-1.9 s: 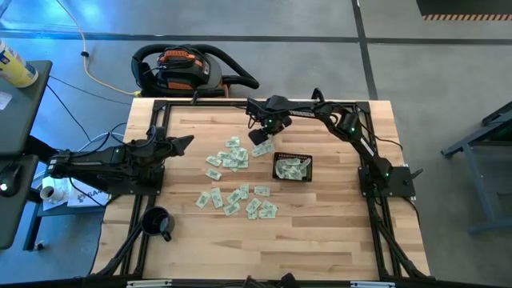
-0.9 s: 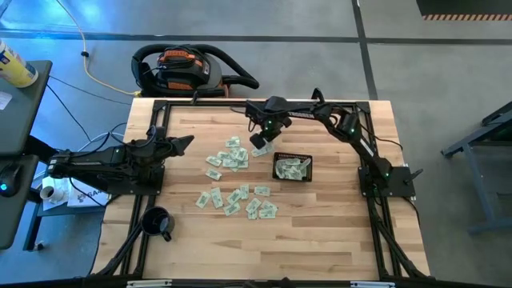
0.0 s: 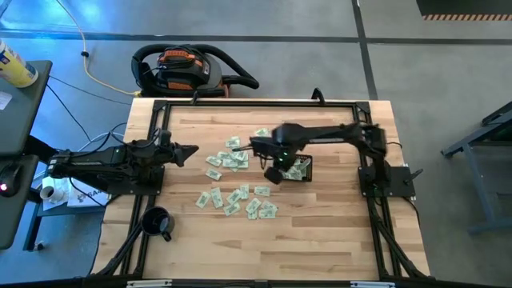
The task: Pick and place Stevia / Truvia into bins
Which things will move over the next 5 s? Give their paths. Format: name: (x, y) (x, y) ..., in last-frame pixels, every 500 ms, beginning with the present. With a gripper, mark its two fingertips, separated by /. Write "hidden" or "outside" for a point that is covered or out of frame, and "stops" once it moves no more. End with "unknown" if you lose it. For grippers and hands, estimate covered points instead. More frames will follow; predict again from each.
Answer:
robot's left gripper: (197, 146)/(199, 147) (197, 145)/(198, 146) (190, 133)/(192, 133) stops
robot's right gripper: (286, 167)/(286, 167) (296, 167)/(298, 165) (283, 156)/(288, 144) (260, 138)/(261, 126) (256, 135)/(259, 124) (261, 138)/(263, 127) (266, 134)/(267, 130) (265, 133)/(265, 133) (269, 138)/(271, 131) (264, 134)/(266, 125) (271, 136)/(271, 134)

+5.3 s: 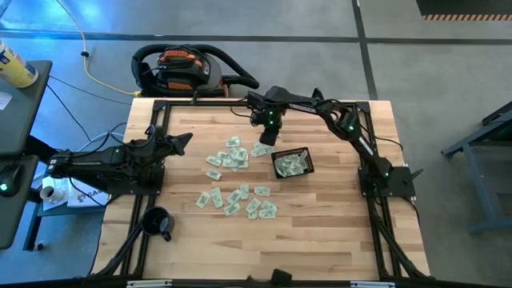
robot's left gripper: (190, 133)/(192, 134) (195, 140)/(196, 141) (196, 143)/(198, 144) (194, 138)/(196, 139) (194, 138)/(195, 139) (194, 139)/(196, 140) (194, 139)/(196, 140) (195, 140)/(197, 142) (195, 142)/(197, 143) (195, 140)/(196, 141) (193, 138)/(195, 139)
robot's right gripper: (272, 137)/(272, 137) (296, 156)/(296, 156) (298, 170)/(302, 166) (285, 158)/(289, 148) (256, 156)/(257, 145) (259, 159)/(260, 151) (257, 140)/(257, 140) (262, 145)/(262, 145) (256, 149)/(259, 142) stops

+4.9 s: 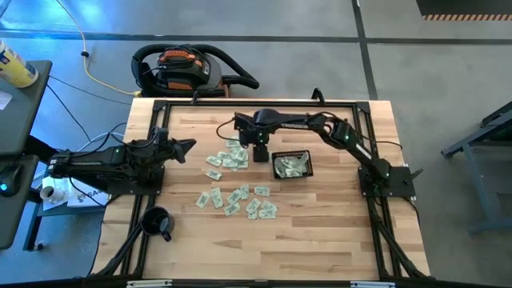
robot's right gripper: (258, 151)/(258, 143) (257, 146)/(257, 146) (255, 136)/(255, 135) (255, 140)/(257, 132) (264, 143)/(268, 134) (253, 126)/(256, 117) (259, 144)/(264, 137) (259, 143)/(265, 133) (242, 142)/(254, 140) (258, 144)/(266, 137) (266, 138)/(273, 130)

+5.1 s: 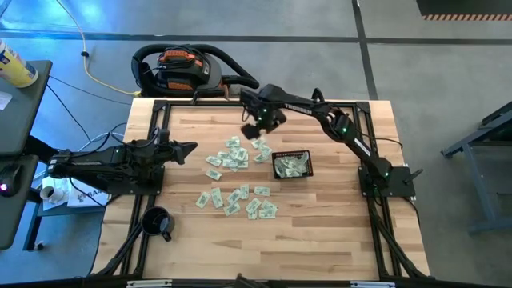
green sweetener packet: (258, 143) (258, 143) (258, 143) (258, 143) (258, 143) (257, 143) (256, 143) hidden hidden hidden (290, 162)
robot's left gripper: (196, 143)/(197, 144) (196, 142)/(198, 143) (198, 146)/(199, 148) (198, 148)/(199, 149) (198, 148)/(199, 149) (198, 149)/(199, 150) (199, 152)/(200, 153) (199, 151)/(200, 153) (200, 157)/(201, 157) (200, 160)/(201, 161) (200, 154)/(201, 155)
robot's right gripper: (257, 139)/(266, 134) (247, 131)/(258, 133) (252, 138)/(262, 143) (256, 137)/(266, 143) (255, 140)/(265, 145) (257, 140)/(263, 143) (256, 140)/(257, 140) (259, 140)/(259, 140) (279, 169)/(279, 169) (285, 164)/(285, 164) (291, 163)/(291, 163)

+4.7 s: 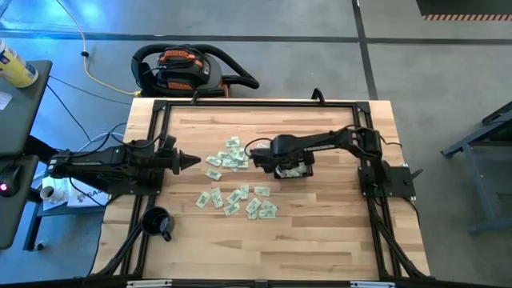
green sweetener packet: (264, 149) hidden hidden (264, 149) (264, 149) (264, 149) hidden hidden hidden hidden (291, 163)
robot's left gripper: (200, 159)/(201, 160) (199, 151)/(200, 152) (198, 148)/(199, 149) (199, 150)/(200, 150) stops
robot's right gripper: (291, 163)/(291, 163) (290, 159)/(291, 159) (260, 157)/(270, 151) (259, 149)/(268, 145) (258, 151)/(267, 147) (263, 152)/(271, 148) (269, 151)/(269, 151) (263, 142)/(263, 142) (287, 166)/(288, 166) (284, 168)/(291, 164) (254, 167)/(257, 152)

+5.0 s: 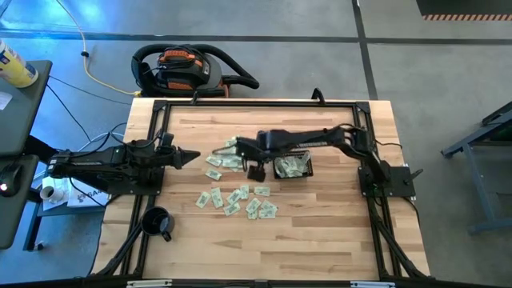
green sweetener packet: hidden hidden (262, 158) hidden (262, 158) hidden hidden hidden hidden hidden (290, 162)
robot's right gripper: (254, 167)/(257, 152) (259, 157)/(268, 145) (259, 158)/(269, 149) (260, 162)/(265, 149) (263, 166)/(266, 153) (261, 167)/(265, 154) (262, 168)/(263, 163) (263, 148)/(263, 148) (290, 159)/(291, 158) (272, 168)/(281, 158) (234, 154)/(240, 142)

